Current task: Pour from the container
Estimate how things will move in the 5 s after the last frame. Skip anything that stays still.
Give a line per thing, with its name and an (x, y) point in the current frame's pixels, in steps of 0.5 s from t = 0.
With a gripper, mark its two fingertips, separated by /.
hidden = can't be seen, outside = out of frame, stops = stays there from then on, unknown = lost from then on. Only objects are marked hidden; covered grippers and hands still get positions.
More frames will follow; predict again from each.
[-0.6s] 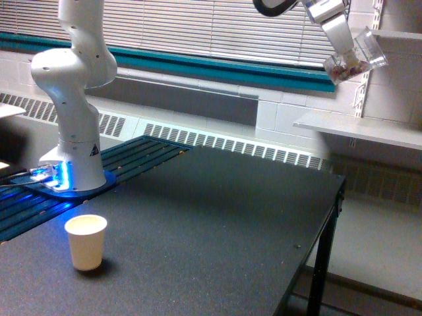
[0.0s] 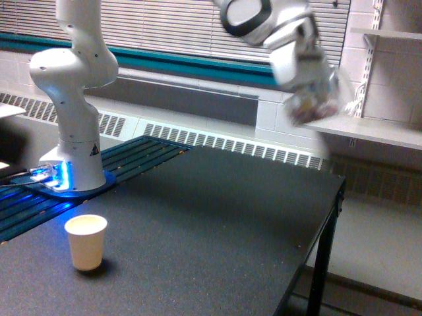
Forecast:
clear plastic cup: (319, 99) (265, 134) (212, 169) (158, 205) (111, 215) (77, 213) (89, 210) (93, 207) (71, 206) (60, 203) (65, 198)
pink wrapped candies: (313, 111) (258, 146) (204, 181) (149, 216) (102, 224) (69, 223) (84, 221) (92, 220) (72, 218) (61, 216) (65, 211)
robot gripper: (307, 101)/(326, 96) (251, 135)/(272, 134) (195, 169)/(219, 172) (139, 203)/(166, 209) (90, 213)/(120, 219) (56, 211)/(87, 220) (73, 208)/(96, 212) (82, 206)/(99, 208) (58, 204)/(77, 209) (46, 201)/(66, 209) (51, 196)/(71, 204)

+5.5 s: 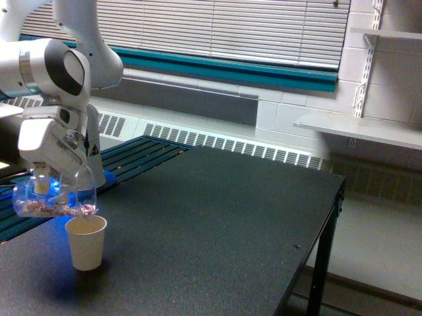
clear plastic cup: (56, 195) (50, 194) (43, 194) (36, 195) (34, 194) (25, 181) (19, 175) (19, 173) (20, 172) stops
pink wrapped candies: (57, 209) (50, 208) (44, 207) (36, 210) (35, 207) (28, 196) (24, 189) (22, 187) (20, 184) (24, 193) (51, 245)
robot gripper: (41, 194)/(62, 202) (34, 192)/(56, 201) (27, 192)/(49, 201) (17, 193)/(42, 203) (16, 192)/(40, 201) (6, 179)/(29, 189) (2, 172)/(22, 182) (5, 169)/(21, 178) (9, 166)/(22, 174) (12, 163)/(22, 171) (14, 162)/(19, 173)

